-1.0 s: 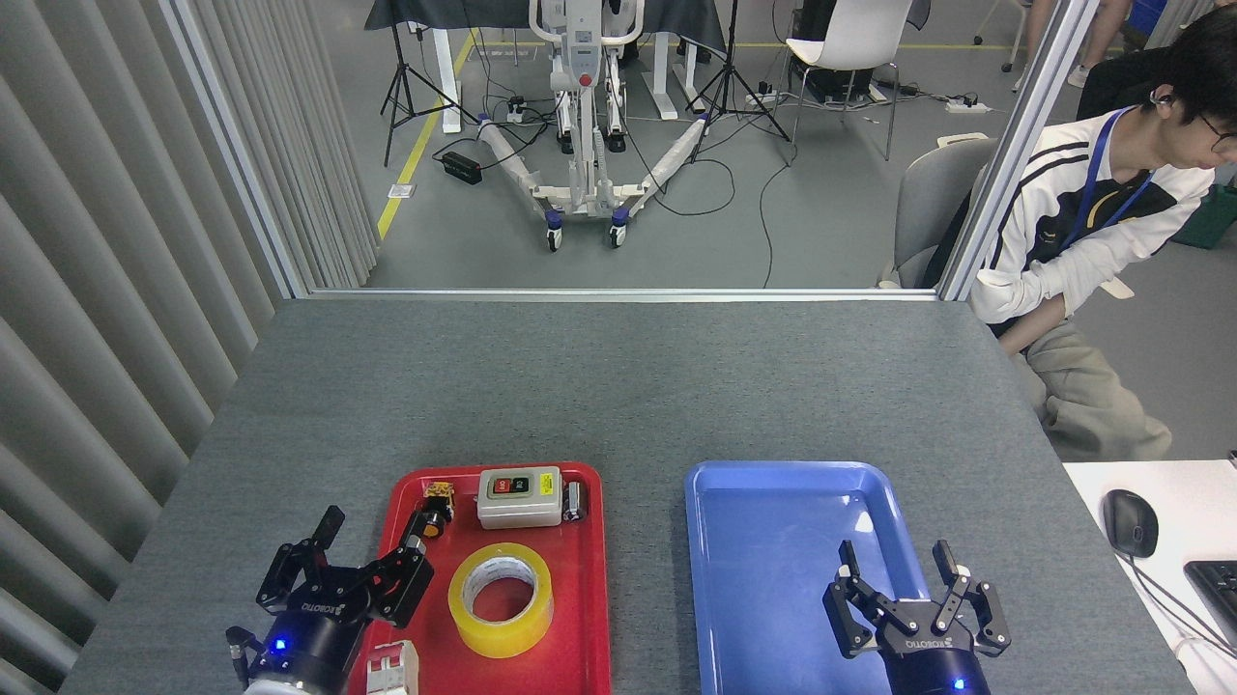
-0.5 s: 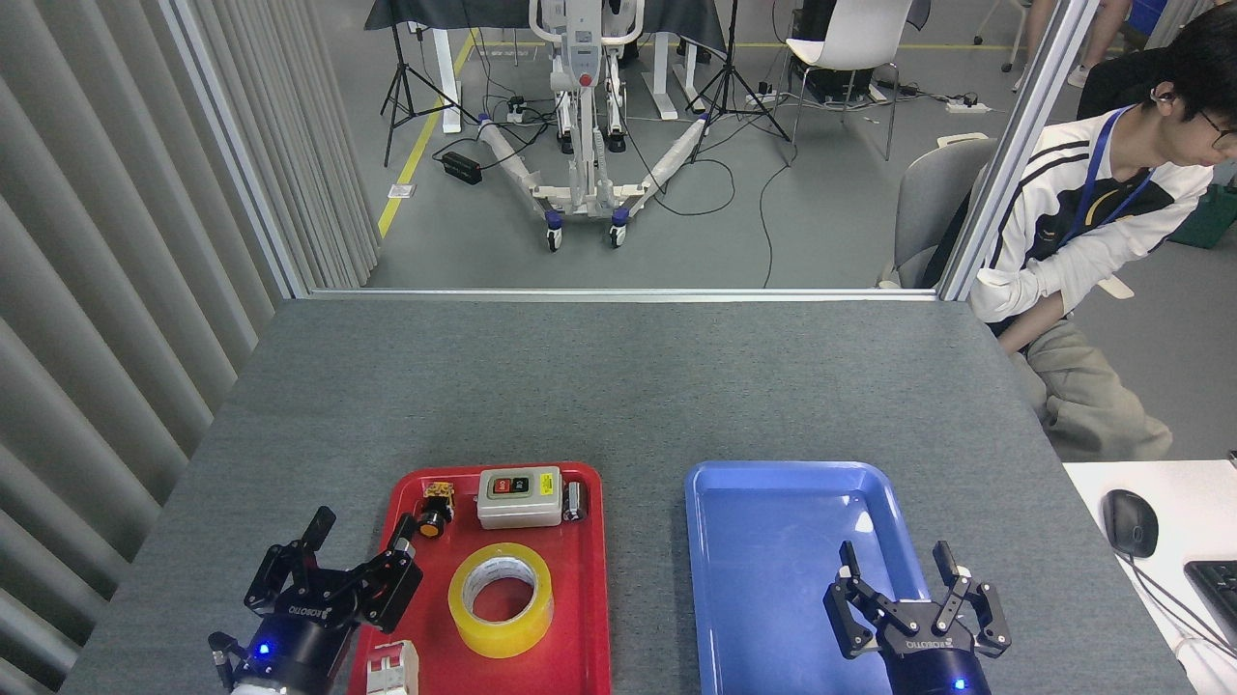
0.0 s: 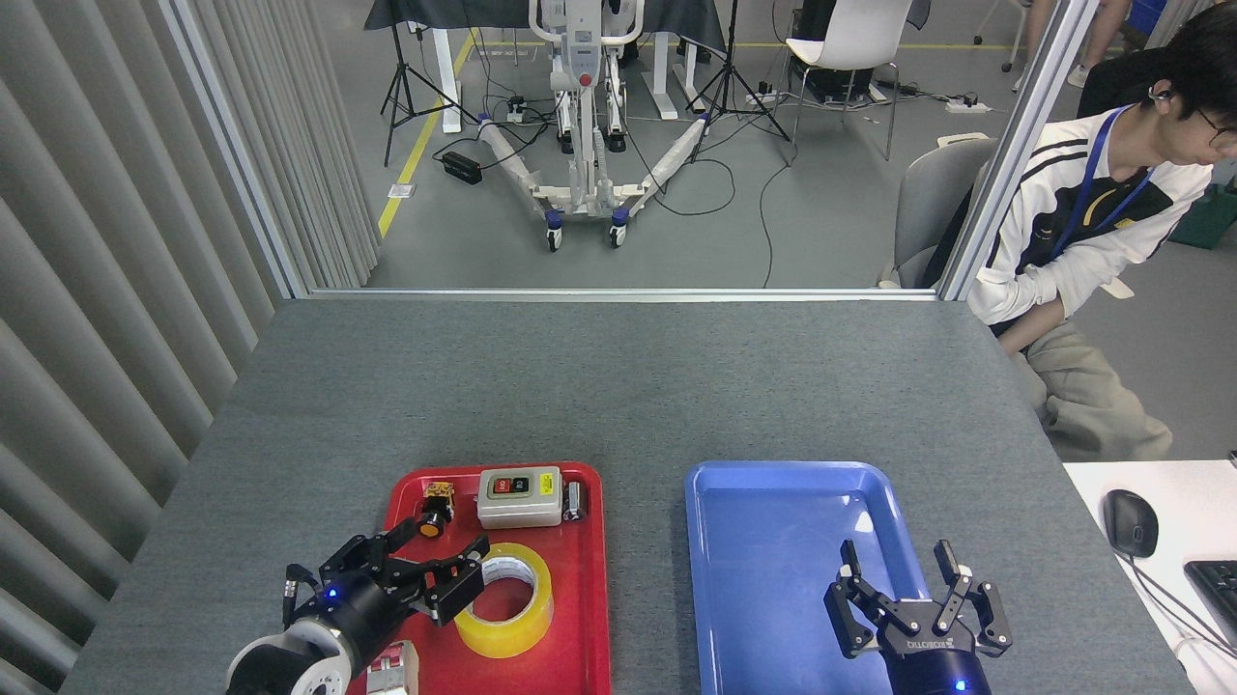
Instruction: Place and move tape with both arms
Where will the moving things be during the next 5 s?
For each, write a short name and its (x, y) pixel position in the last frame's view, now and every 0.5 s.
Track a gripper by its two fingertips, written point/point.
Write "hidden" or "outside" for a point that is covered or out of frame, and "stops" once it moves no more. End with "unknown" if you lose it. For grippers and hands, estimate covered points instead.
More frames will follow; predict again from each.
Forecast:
yellow tape roll: (501, 598) (501, 598) (501, 598) (501, 598) (501, 598) (527, 591) (609, 510) (641, 528) (690, 576) (723, 581) (765, 562)
robot's left gripper: (423, 523)/(489, 539) (411, 530)/(474, 545) (429, 563)/(491, 583) (422, 568)/(476, 584) (462, 573)/(485, 583) (500, 574)/(500, 574) (597, 474)/(597, 474) (620, 512)/(620, 512) (672, 555)/(672, 555) (684, 566)/(684, 566) (633, 542)/(654, 566)
robot's right gripper: (932, 543)/(845, 545) (927, 546)/(841, 549) (927, 546)/(842, 549) (918, 538)/(832, 542) (914, 535)/(829, 541) (917, 532)/(832, 537) (915, 533)/(830, 539) (821, 528)/(754, 587) (694, 577)/(644, 668) (645, 643)/(645, 643) (696, 602)/(696, 602)

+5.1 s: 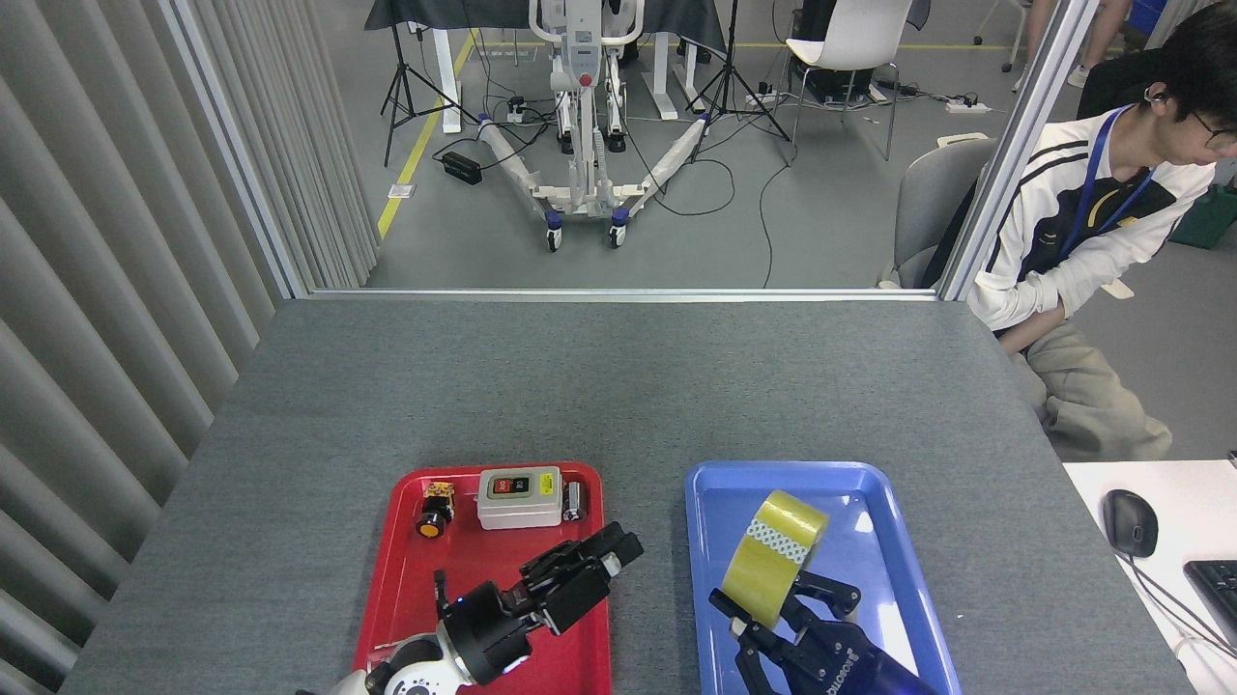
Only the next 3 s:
yellow tape roll: (773, 558) (840, 540) (858, 552) (830, 615) (831, 633) stops
robot's left gripper: (612, 529)/(633, 549) (423, 497)/(455, 503) (344, 507)/(415, 512) (345, 486)/(417, 490) (349, 456)/(413, 473) (357, 483)/(431, 491) (376, 488)/(450, 492)
robot's right gripper: (719, 584)/(719, 584) (791, 550)/(791, 550) (821, 577)/(807, 590) (845, 575)/(784, 615) (859, 532)/(792, 559) (941, 506)/(856, 513) (944, 521)/(858, 526)

